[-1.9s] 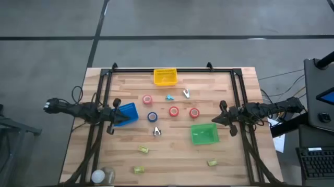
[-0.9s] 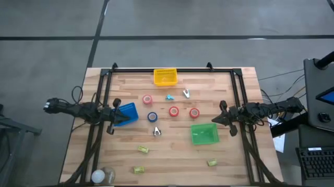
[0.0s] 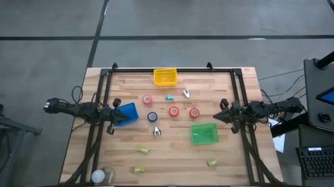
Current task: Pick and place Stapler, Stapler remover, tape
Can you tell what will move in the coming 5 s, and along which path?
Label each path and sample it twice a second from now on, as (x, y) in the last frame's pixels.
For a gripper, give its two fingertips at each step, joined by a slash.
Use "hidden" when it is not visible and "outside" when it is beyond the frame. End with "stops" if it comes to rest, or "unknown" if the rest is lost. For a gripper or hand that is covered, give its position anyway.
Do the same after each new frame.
robot's right gripper: (213, 117)/(213, 117) (210, 111)/(210, 111) (204, 110)/(204, 108) (196, 106)/(199, 102) (192, 110)/(196, 105) (194, 112)/(198, 107) (195, 112)/(197, 109) (196, 111)/(196, 110) (199, 113)/(199, 112) (208, 128)/(209, 128) (211, 131)/(212, 130)

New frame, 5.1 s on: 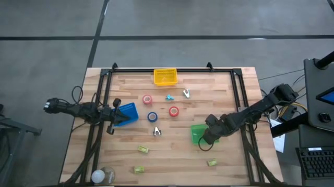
small green staple box: (212, 163) (212, 163) (212, 163) hidden hidden hidden hidden hidden hidden (164, 95) hidden
robot's right gripper: (211, 131)/(212, 130) (210, 131)/(213, 129) (204, 145)/(204, 139) (207, 158)/(207, 150) (214, 168)/(213, 158) (213, 166)/(212, 158) (212, 163)/(212, 159) (206, 163)/(206, 158) (188, 144)/(188, 140) (167, 110)/(168, 106) (166, 79)/(169, 77)

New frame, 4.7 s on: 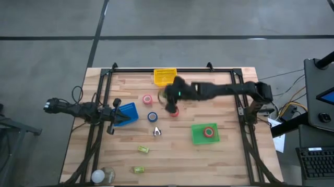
small green staple box: (164, 95) hidden hidden hidden hidden hidden hidden hidden (171, 79) stops
robot's right gripper: (164, 96)/(165, 93) (167, 77)/(169, 75) (169, 76)/(172, 75) (171, 79)/(174, 77) (170, 79)/(174, 77) (169, 85)/(172, 81) (168, 108)/(169, 102) (172, 116)/(172, 112) (173, 117)/(173, 114) (173, 116)/(173, 115) (176, 119)/(176, 118)

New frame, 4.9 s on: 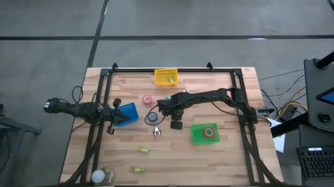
robot's right gripper: (176, 118)/(176, 117) (181, 120)/(182, 119) (199, 127)/(199, 125) (205, 133)/(205, 132) (206, 135)/(207, 134) (206, 135)/(207, 134) (206, 135)/(208, 133) (200, 137)/(203, 133) (189, 128)/(192, 123) (185, 124)/(187, 120) (186, 107)/(188, 104)

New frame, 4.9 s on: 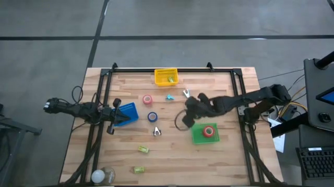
pale green staple remover: (186, 94) hidden hidden hidden hidden hidden hidden (169, 109) (164, 114) (160, 115) (158, 110)
robot's left gripper: (131, 119)/(131, 120) (131, 119)/(131, 120) (131, 119)/(131, 120) (131, 119)/(131, 120) (131, 119)/(131, 120) (131, 119)/(131, 120) (131, 119)/(131, 120) (131, 119)/(131, 120) (130, 117)/(130, 118) (130, 107)/(130, 108) (144, 107)/(144, 113)
robot's right gripper: (185, 111)/(187, 108) (188, 92)/(191, 91) (188, 91)/(190, 90) (187, 91)/(190, 90) (187, 92)/(188, 92) (187, 93)/(187, 92) (178, 97)/(179, 96) (171, 110)/(171, 109) (162, 115)/(162, 114) (159, 112)/(159, 112) (158, 106)/(159, 105)

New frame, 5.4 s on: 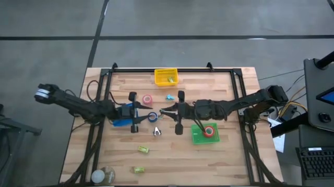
pale green staple remover: (161, 114) (161, 111) (160, 111) (160, 112) (160, 113) (160, 111) (150, 101) hidden hidden hidden hidden
robot's left gripper: (153, 108)/(153, 114) (154, 111)/(154, 118) (159, 112)/(158, 118) (158, 113)/(158, 116) (158, 115)/(158, 115) (157, 115)/(157, 115) (149, 102)/(149, 102) (138, 98)/(138, 98) (131, 108)/(131, 108) stops
robot's right gripper: (161, 111)/(161, 110) (161, 108)/(161, 107) (160, 110)/(160, 109) (160, 109)/(161, 109) (161, 109)/(161, 108) (161, 112)/(161, 108) (163, 108)/(166, 101) (165, 109)/(167, 102) stops

